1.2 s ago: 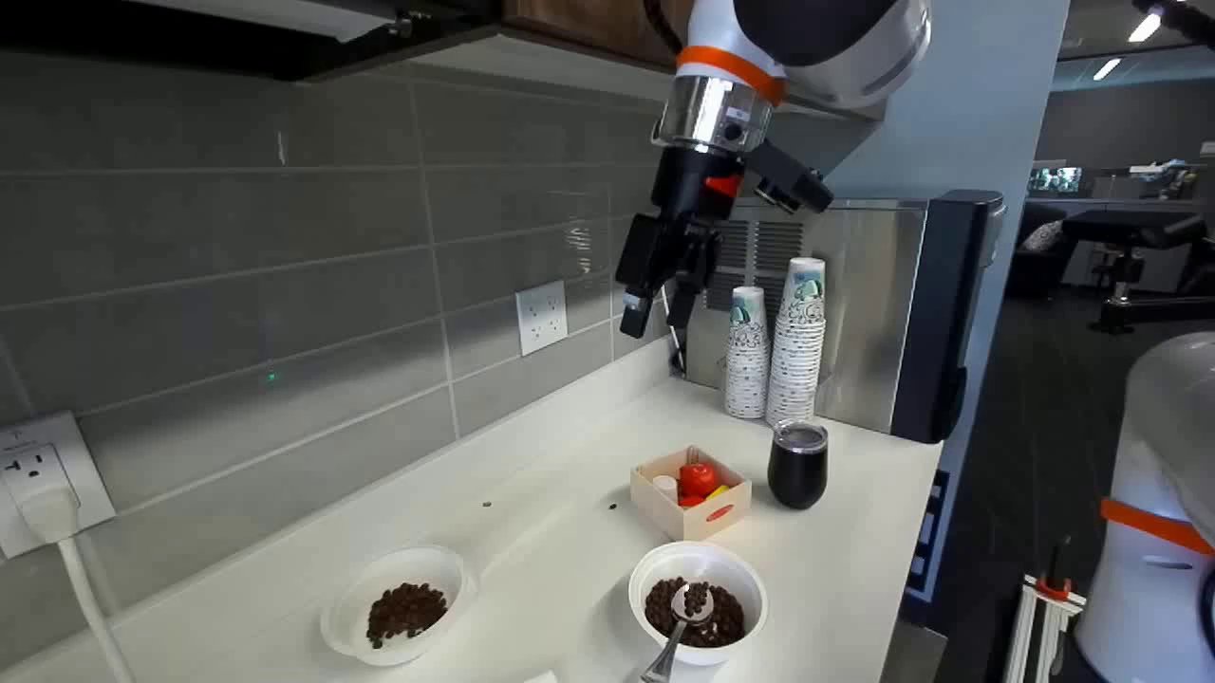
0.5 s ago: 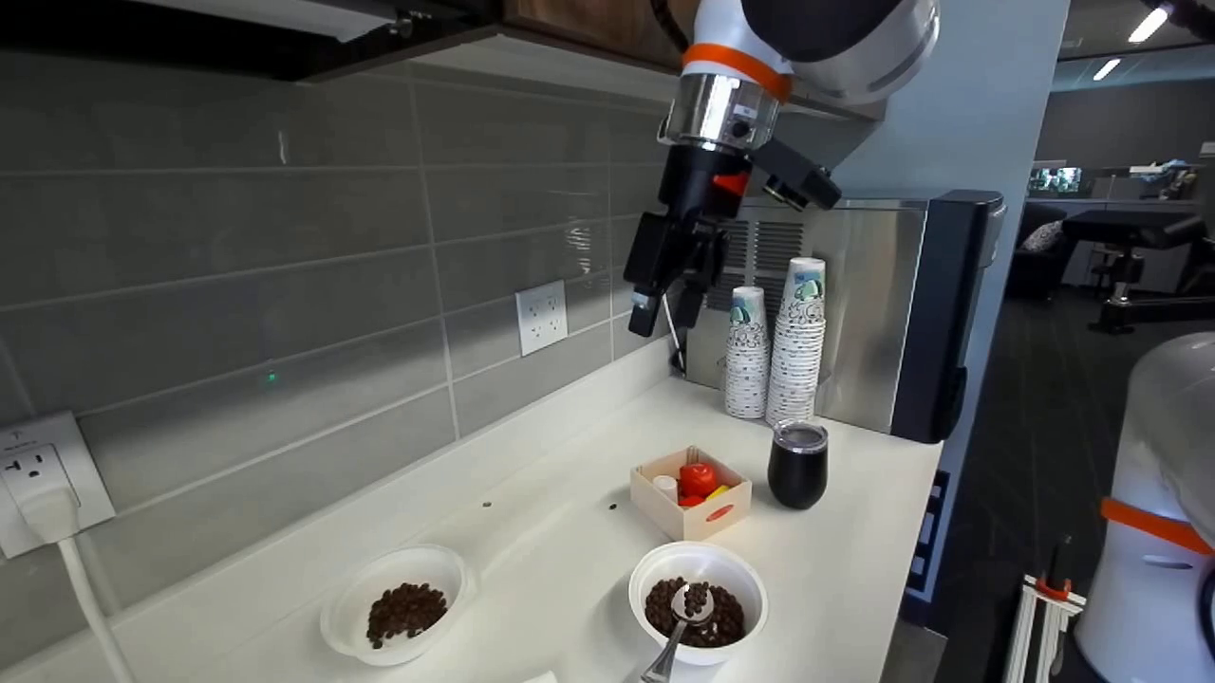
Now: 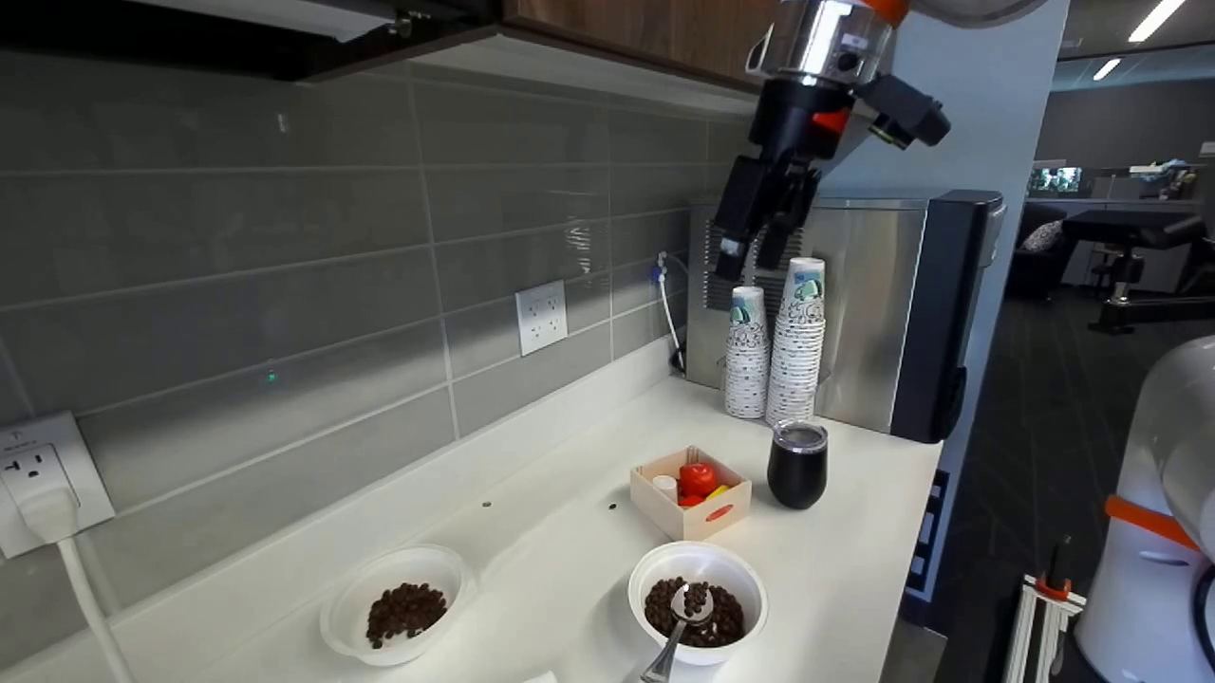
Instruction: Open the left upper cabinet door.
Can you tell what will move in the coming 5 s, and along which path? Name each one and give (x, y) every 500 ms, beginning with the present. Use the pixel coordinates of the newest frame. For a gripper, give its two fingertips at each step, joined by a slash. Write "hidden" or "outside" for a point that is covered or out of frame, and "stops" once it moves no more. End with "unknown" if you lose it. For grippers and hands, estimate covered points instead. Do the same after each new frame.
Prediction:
brown wooden cabinet door: (683, 34) (683, 34) (683, 34) (683, 34) (683, 34) (683, 34) (683, 34) (686, 34) (699, 33) (727, 31) (757, 29)
gripper: (764, 268)/(727, 279) (836, 114)/(792, 122) outside outside outside outside outside outside outside outside outside

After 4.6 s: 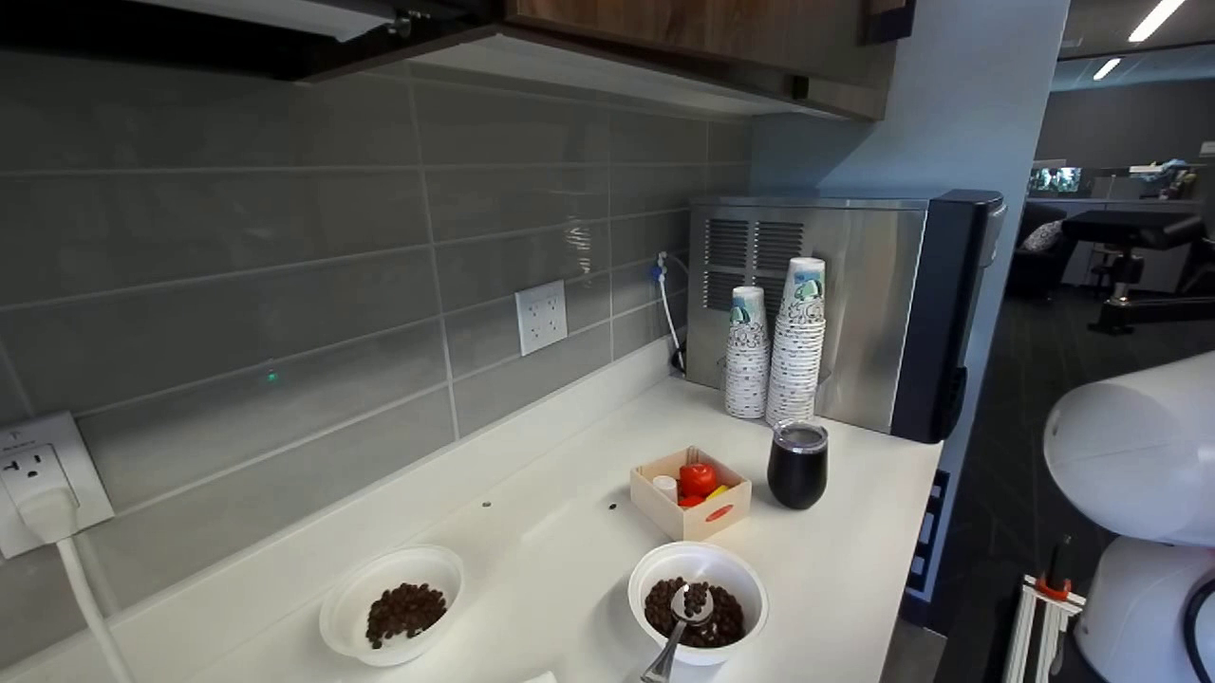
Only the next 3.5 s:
brown wooden cabinet door: (733, 30) (761, 29) (763, 32) (745, 34) (706, 34) (683, 34) stops
gripper: outside outside outside outside outside outside (846, 26)/(796, 22) (806, 124)/(761, 123)

